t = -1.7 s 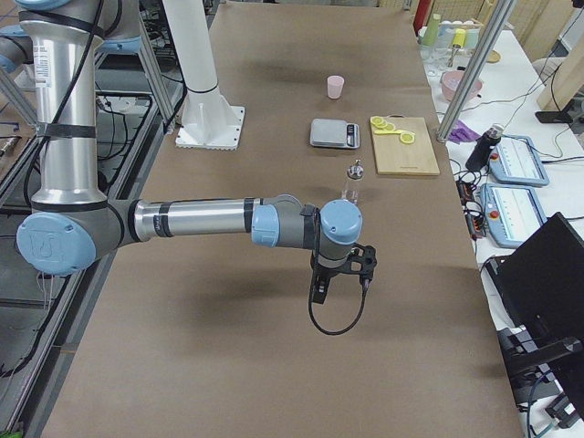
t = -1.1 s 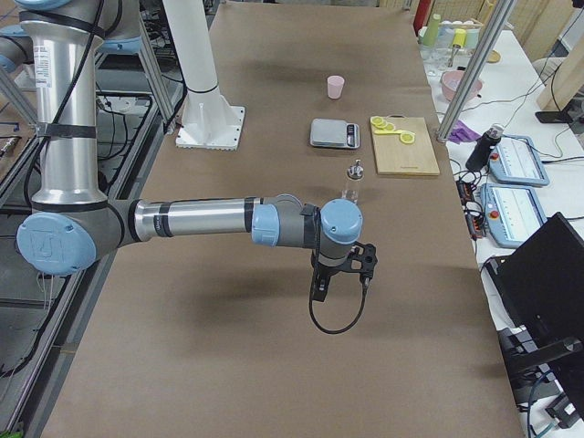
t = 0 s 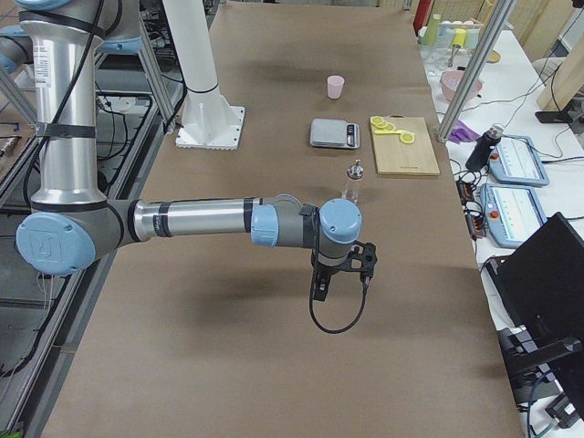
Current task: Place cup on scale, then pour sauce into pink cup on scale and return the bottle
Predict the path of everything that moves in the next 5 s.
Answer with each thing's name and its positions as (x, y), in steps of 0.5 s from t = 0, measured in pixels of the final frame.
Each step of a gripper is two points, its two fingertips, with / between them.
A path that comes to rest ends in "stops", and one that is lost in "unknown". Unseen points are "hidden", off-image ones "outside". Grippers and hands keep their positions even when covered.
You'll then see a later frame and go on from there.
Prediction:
robot's left gripper: outside/(322, 1) outside/(322, 0) outside/(325, 0) outside/(341, 1) (340, 28)/(344, 35) (335, 56)/(340, 62) (331, 68)/(336, 76) (332, 73)/(336, 81) (333, 78)/(336, 83) (335, 81)/(335, 81) (338, 75)/(339, 75)
robot's right gripper: (324, 262)/(319, 293) (324, 262)/(319, 294) (325, 261)/(320, 292) (326, 257)/(322, 288) (328, 254)/(324, 285) (328, 254)/(324, 286) (328, 252)/(325, 283) stops

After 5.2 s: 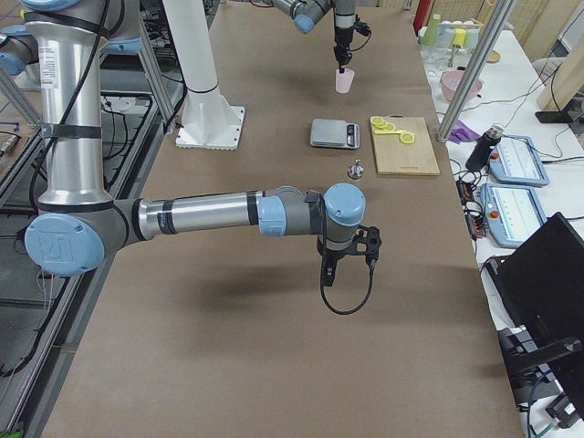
pink plastic cup: (344, 80) (340, 93) (337, 106) (334, 115) (333, 119) stops
robot's left gripper: (341, 75)/(341, 75) (338, 84)/(338, 84) (333, 102)/(334, 103) (330, 109)/(330, 110) (330, 112)/(331, 113) (328, 101)/(334, 109) (327, 82)/(335, 90) (328, 75)/(336, 83) stops
robot's right gripper: (329, 249)/(326, 280) (329, 248)/(326, 279) (329, 248)/(326, 278) (328, 248)/(326, 278) (329, 247)/(326, 277) (334, 234)/(333, 264) (329, 188)/(337, 214) (317, 151)/(324, 170) (316, 149)/(324, 168) (321, 173)/(330, 192) (331, 181)/(340, 199)

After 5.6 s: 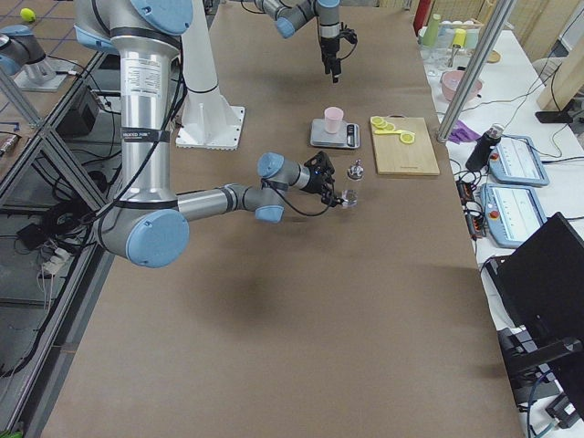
clear glass sauce bottle with metal spout: (352, 186) (352, 186) (352, 186) (352, 186) (352, 186) (353, 186) (354, 186) (362, 177) (363, 155) (357, 128) (353, 127)
robot's left gripper: (328, 76)/(335, 84) (328, 76)/(335, 84) (328, 76)/(335, 85) (328, 77)/(335, 85) (328, 77)/(335, 85) (328, 77)/(335, 85) (328, 77)/(335, 86) (328, 77)/(335, 85) (328, 77)/(335, 85) (329, 77)/(336, 85) (333, 64)/(338, 72)
robot's right gripper: (334, 183)/(343, 201) (337, 183)/(346, 201) (340, 181)/(350, 198) (344, 182)/(354, 199) (346, 183)/(355, 199) (348, 184)/(357, 200) (351, 186)/(358, 197) (360, 180)/(368, 191) (364, 157)/(372, 167) (353, 131)/(362, 137) (346, 131)/(355, 132)

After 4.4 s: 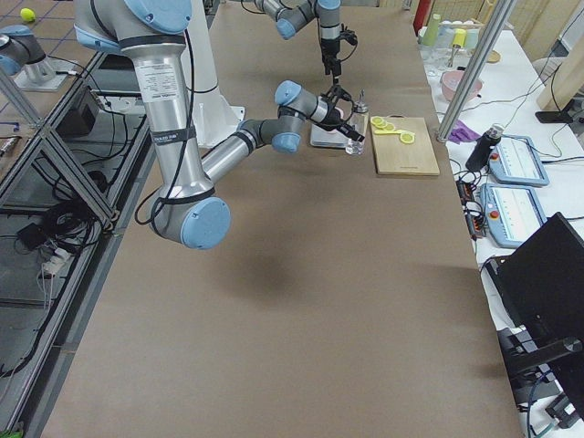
clear glass sauce bottle with metal spout: (358, 128) (353, 127) (349, 126) (346, 126) (347, 129) (349, 132) (350, 134) (351, 131) (352, 128) (353, 125) (353, 122)
robot's left gripper: (329, 77)/(336, 85) (333, 68)/(338, 76) (342, 40)/(341, 50) (346, 11)/(342, 21) (345, 4)/(340, 15) stops
robot's right gripper: (354, 133)/(363, 140) (347, 129)/(356, 132) (346, 135)/(356, 132) (347, 137)/(357, 130) (351, 140)/(360, 131) (350, 142)/(360, 132) (353, 143)/(361, 131) (354, 139)/(362, 126) (355, 137)/(363, 122) (357, 134)/(364, 119) (356, 132)/(363, 116)

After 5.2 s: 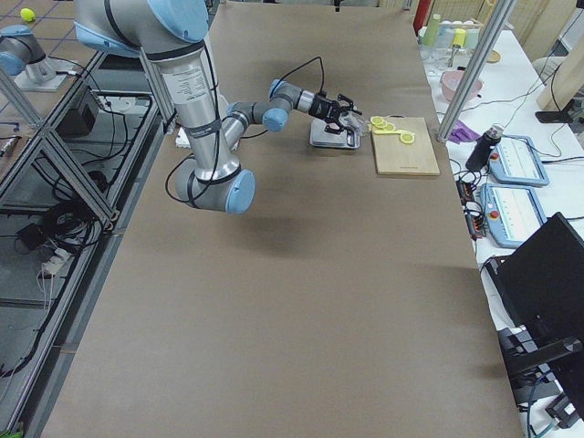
clear glass sauce bottle with metal spout: (353, 121) (351, 124) (350, 128) (355, 139) (359, 154) (362, 173) (365, 192) (366, 200) stops
robot's right gripper: (356, 132)/(362, 116) (353, 135)/(360, 122) (350, 135)/(359, 126) (352, 145)/(361, 143) (359, 161)/(366, 166) (358, 184)/(364, 194) (363, 196)/(368, 207) (364, 202)/(370, 213) (365, 202)/(371, 214) (365, 199)/(370, 212) (352, 197)/(360, 216)

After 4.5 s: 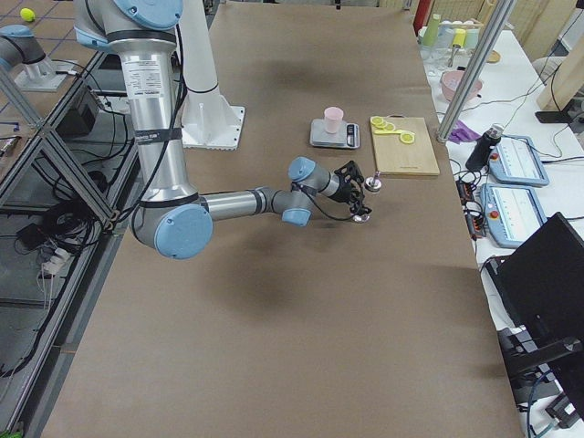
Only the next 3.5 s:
robot's left gripper: (342, 0)/(339, 11) (342, 0)/(338, 11) (342, 0)/(338, 11) (341, 0)/(338, 11) (341, 1)/(338, 11) outside/(337, 7) outside/(332, 0) outside/(331, 0)
robot's right gripper: (364, 199)/(370, 212) (350, 197)/(358, 216) (322, 188)/(330, 207) (320, 171)/(322, 194) (347, 193)/(349, 219) (353, 234)/(356, 262) (343, 258)/(344, 288) (337, 269)/(335, 300)

